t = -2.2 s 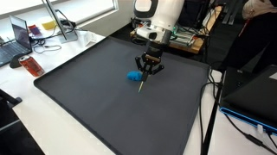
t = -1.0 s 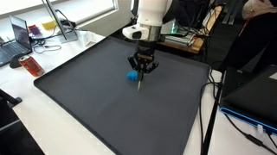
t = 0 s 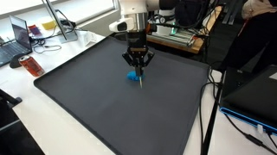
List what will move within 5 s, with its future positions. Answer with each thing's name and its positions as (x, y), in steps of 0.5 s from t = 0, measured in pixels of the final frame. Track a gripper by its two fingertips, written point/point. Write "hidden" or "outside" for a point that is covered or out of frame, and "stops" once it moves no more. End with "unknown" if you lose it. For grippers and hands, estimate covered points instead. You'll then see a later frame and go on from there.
thin wooden stick: (141, 81) (141, 75) (142, 70) (142, 68) (142, 66) (143, 67) (142, 69) (142, 73) (140, 74) (134, 72) (131, 67)
gripper: (139, 74)/(141, 74) (138, 67)/(140, 67) (139, 64)/(142, 64) (138, 62)/(141, 62) (137, 61)/(140, 60) (138, 62)/(140, 62) (136, 66)/(138, 65) (136, 70)/(137, 69) (135, 69)/(137, 68) (129, 66)/(131, 66) (127, 59)/(129, 59)

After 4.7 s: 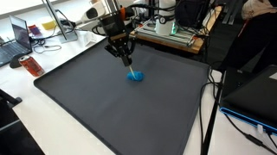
blue clay lump: (135, 76) (135, 76) (135, 76) (135, 76) (135, 76) (135, 76) (135, 76) (135, 75) (134, 73) (132, 72) (129, 73)
thin wooden stick: (132, 71) (131, 66) (131, 62) (133, 63) (134, 68) (134, 71) (134, 71) (134, 69) (133, 67) (131, 66) (129, 66)
gripper: (127, 64)/(130, 64) (127, 57)/(130, 57) (129, 55)/(131, 55) (131, 57)/(133, 57) (132, 62)/(134, 63) (133, 66)/(135, 66) (133, 66)/(135, 67) (131, 64)/(133, 64) (133, 61)/(135, 61) (129, 60)/(131, 60) (128, 60)/(130, 60)

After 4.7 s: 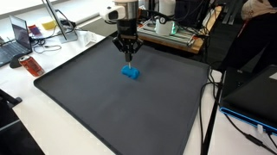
blue clay lump: (130, 72) (128, 74) (126, 75) (124, 77) stops
thin wooden stick: (129, 65) (129, 66) (129, 66) (129, 67) (124, 66) (120, 65) (118, 71) (116, 78) stops
gripper: (128, 59)/(130, 60) (126, 59)/(128, 60) (130, 60)/(132, 61) (128, 60)/(130, 61) (127, 59)/(129, 60) (118, 58)/(121, 59) (113, 64)/(115, 65) (115, 72)/(117, 73) (115, 76)/(117, 77) (115, 76)/(116, 77) (114, 73)/(115, 74)

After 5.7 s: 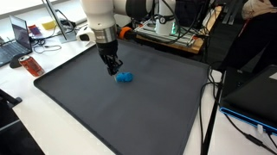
thin wooden stick: (115, 78) (113, 77) (110, 76) (110, 75) (109, 74) stops
gripper: (113, 72)/(114, 73) (109, 71)/(111, 72) (107, 70)/(108, 71) (107, 70)/(109, 71) (104, 68)/(105, 69) (103, 68)/(104, 68) (103, 68)/(104, 69) (105, 67)/(105, 67) (103, 69)/(104, 70) stops

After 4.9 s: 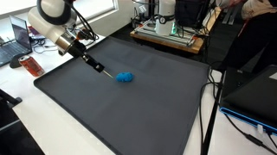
thin wooden stick: (107, 74) (107, 74) (106, 73) (104, 71) (108, 68) (110, 68) (110, 68) (111, 69) (115, 71) (119, 73) (123, 75)
gripper: (103, 70)/(103, 70) (103, 70)/(103, 70) (101, 70)/(101, 70) (98, 65)/(99, 65) (104, 62)/(106, 63) (107, 63)/(109, 64) (107, 63)/(108, 64) (109, 63)/(110, 64) (117, 64)/(118, 65) (123, 65)/(125, 66) (123, 68)/(125, 69)

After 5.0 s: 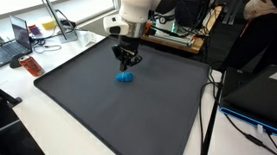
thin wooden stick: (123, 75) (122, 77) (122, 78) (121, 80) (122, 79) (123, 80) (124, 80) (122, 80) (116, 77) (112, 75) (110, 73)
gripper: (123, 68)/(125, 69) (121, 72)/(123, 73) (123, 74)/(125, 75) (124, 75)/(126, 77) (125, 77)/(127, 78) (128, 78)/(129, 80) (129, 79)/(130, 81) (127, 79)/(128, 81) (121, 75)/(122, 77) (113, 72)/(115, 74) (111, 69)/(113, 71)

